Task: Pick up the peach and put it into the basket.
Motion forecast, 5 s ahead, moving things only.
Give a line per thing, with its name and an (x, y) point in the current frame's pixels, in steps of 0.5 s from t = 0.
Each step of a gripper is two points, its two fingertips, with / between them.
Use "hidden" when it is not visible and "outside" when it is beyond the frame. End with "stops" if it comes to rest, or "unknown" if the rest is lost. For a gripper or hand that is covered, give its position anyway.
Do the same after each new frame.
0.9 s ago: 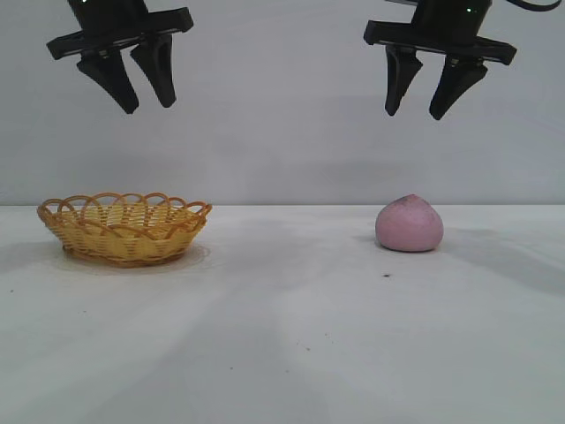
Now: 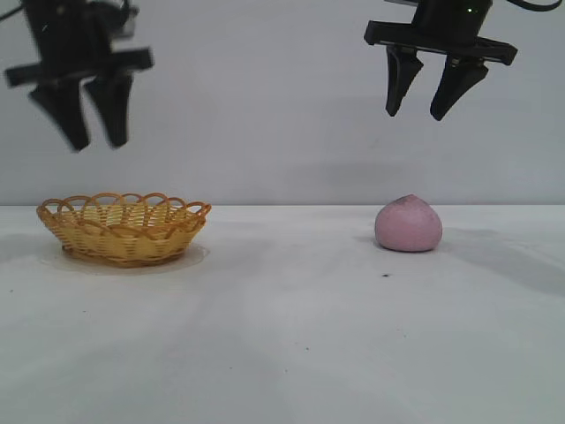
yellow wicker basket: (124, 230) (124, 230) (201, 190) (265, 219) (275, 251) stops
left gripper: (79, 149)/(118, 147) (56, 220)/(87, 216) (125, 199)/(141, 189) (173, 236)/(187, 221) (176, 273)/(202, 250) (151, 246)/(211, 204) outside outside outside outside outside
right gripper: (391, 116)/(437, 120) (392, 116)/(437, 121) (393, 118)/(439, 122) (394, 120)/(440, 123) (395, 121)/(441, 124) (395, 121)/(441, 125) (391, 120)/(437, 125) (390, 121)/(436, 126) (391, 151)/(437, 158) (390, 180)/(438, 187) (397, 211)/(429, 208)

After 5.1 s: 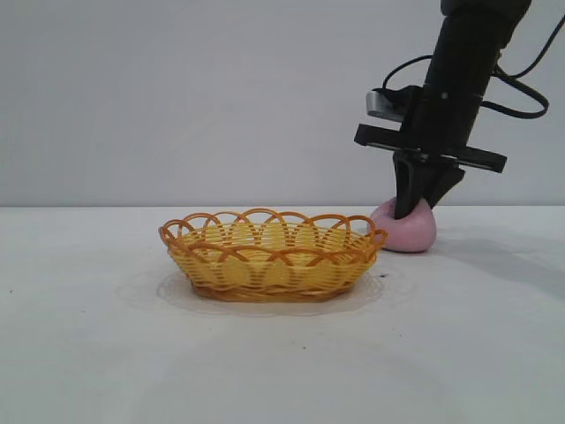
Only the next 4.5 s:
pink peach: (403, 225) (298, 122) (287, 234) (291, 239) stops
right gripper: (400, 218)/(426, 213) (294, 111)/(321, 97) (277, 230)/(307, 213) (306, 142)/(359, 149) (490, 163)/(520, 169) outside outside outside outside outside

